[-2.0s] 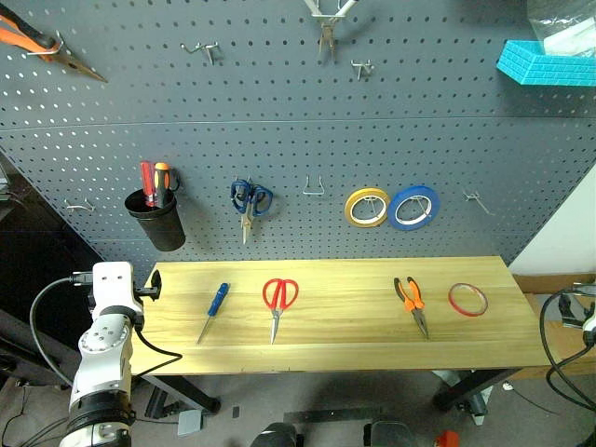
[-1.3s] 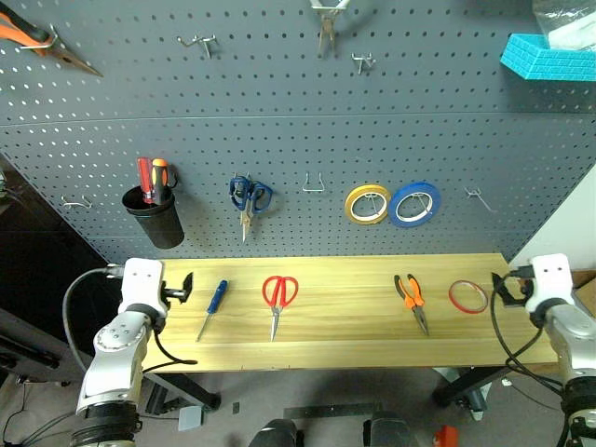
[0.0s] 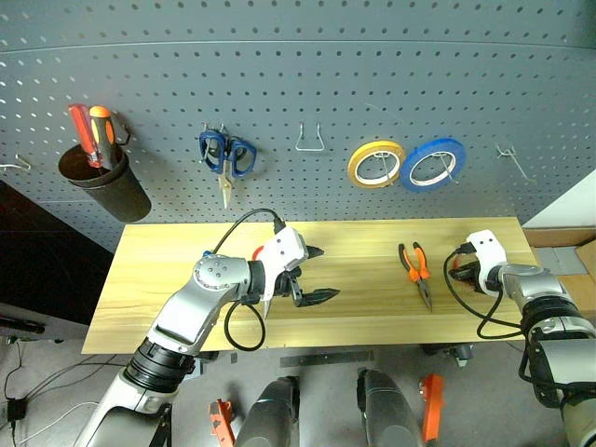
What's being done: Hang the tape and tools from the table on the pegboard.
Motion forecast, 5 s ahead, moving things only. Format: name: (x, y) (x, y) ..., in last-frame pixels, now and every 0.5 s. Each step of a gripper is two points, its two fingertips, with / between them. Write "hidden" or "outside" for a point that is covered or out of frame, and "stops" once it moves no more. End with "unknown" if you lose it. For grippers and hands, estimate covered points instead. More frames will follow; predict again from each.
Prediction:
red tape roll: (476, 265) (493, 253) (512, 202) (498, 158) (472, 163) (469, 158) (472, 159) (468, 159) (468, 159) (472, 158) (473, 165)
orange and black pliers: (417, 273) (413, 270) (403, 263) (399, 262) (399, 262) (399, 262) (399, 262) (377, 240) (349, 213) (313, 163) (261, 87)
red scissors: (270, 273) (268, 272) (259, 272) stops
blue screwdriver: (196, 281) (194, 282) (186, 284) (183, 285) (183, 285) hidden hidden hidden hidden (181, 280) (185, 279)
left gripper: (325, 251)/(340, 291) (346, 247)/(359, 291) (372, 235)/(384, 281) (366, 220)/(381, 264) (335, 203)/(354, 243) (304, 227)/(313, 266) (303, 233)/(312, 272) (279, 231)/(293, 266) (248, 226)/(270, 257) (219, 221)/(250, 249) (202, 213)/(237, 237)
right gripper: (449, 272)/(484, 267) (469, 262)/(480, 261) (481, 213)/(493, 212) (463, 182)/(483, 181) (430, 219)/(473, 219) (382, 237)/(420, 238) (388, 255)/(414, 253) (363, 228)/(390, 226) (329, 195)/(361, 193) (287, 135)/(324, 135) (233, 64)/(280, 58)

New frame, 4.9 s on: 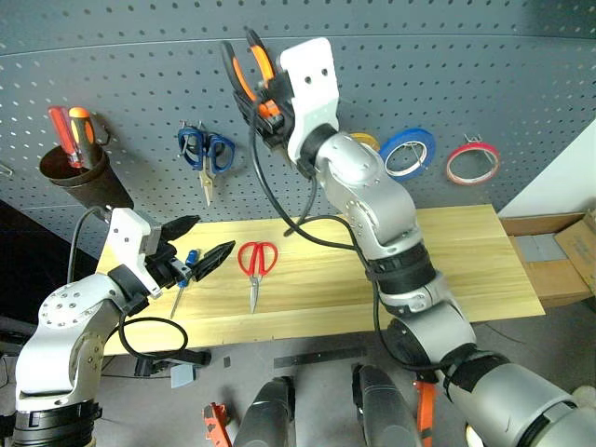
orange and black pliers: (262, 93) (260, 61) (262, 71) (269, 87) (288, 111) (298, 123) (291, 126) (283, 127) stops
red scissors: (256, 269) (260, 269) (260, 269) (261, 268) (262, 267) (260, 267) (257, 268) (254, 269) (253, 270) (250, 266) (235, 245)
left gripper: (200, 217)/(236, 241) (208, 195)/(245, 218) (211, 183)/(249, 205) (211, 176)/(250, 197) (213, 176)/(251, 198) (218, 182)/(256, 201) (218, 224)/(257, 238) (224, 271)/(261, 279) (239, 281)/(258, 282) (239, 281)/(249, 282) (223, 266)/(232, 267)
right gripper: (233, 67)/(278, 61) (234, 51)/(284, 44) (238, 62)/(282, 50) (247, 78)/(287, 63) (269, 105)/(307, 94) (284, 101)/(333, 87) (292, 167)/(336, 149) (295, 244)/(329, 221) (296, 255)/(327, 230) (298, 256)/(329, 229) (303, 247)/(333, 216)

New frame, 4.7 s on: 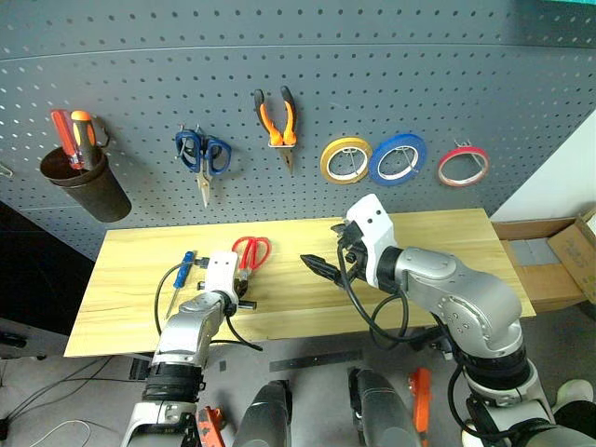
red tape roll: (463, 166) (466, 167) (469, 168) (470, 169) (469, 169) (469, 168) (466, 166) (468, 159) (463, 151) (468, 150) (472, 156)
orange and black pliers: (279, 127) (283, 127) (286, 127) (288, 127) (286, 127) (285, 127) (281, 125) (276, 117) (263, 113) (267, 111) (276, 115)
red scissors: (248, 264) (226, 233) (204, 202) (192, 177) (202, 180) (202, 179) (202, 164) (194, 158) (180, 158) (182, 156) (191, 156)
blue screwdriver: (181, 280) (183, 279) (185, 278) (185, 278) (183, 278) (183, 279) (181, 279) (177, 277) (175, 281) (161, 281) (125, 220)
left gripper: (237, 280)/(245, 281) (214, 256)/(223, 258) (191, 231)/(200, 234) (177, 210)/(186, 214) (185, 209)/(199, 216) (181, 226)/(205, 235) (156, 281)/(195, 285) (150, 276)/(184, 277) (167, 269)/(185, 270) (154, 267)/(170, 266) (114, 205)/(132, 203)
right gripper: (300, 256)/(331, 227) (305, 241)/(335, 208) (310, 225)/(339, 189) (315, 213)/(343, 173) (306, 209)/(334, 165) (291, 216)/(318, 168) (280, 257)/(306, 223) (262, 265)/(286, 239) (260, 258)/(282, 234) (264, 249)/(293, 217) (248, 246)/(268, 189)

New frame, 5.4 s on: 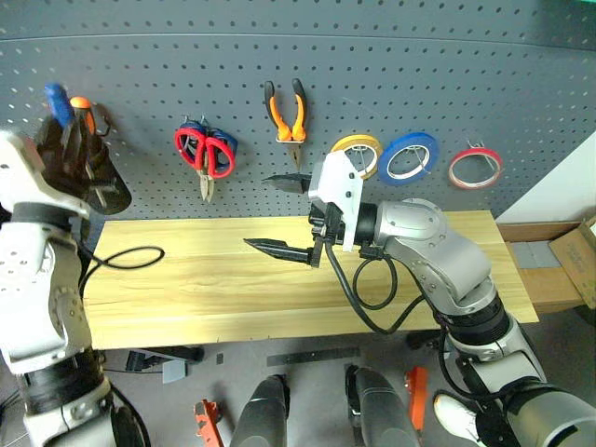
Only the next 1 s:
blue screwdriver: (73, 132) (23, 75) (79, 150)
left gripper: (58, 115)/(80, 112) (7, 55)/(30, 50) (1, 107)/(41, 82)
right gripper: (243, 239)/(261, 181) (250, 223)/(272, 170) (247, 215)/(270, 159)

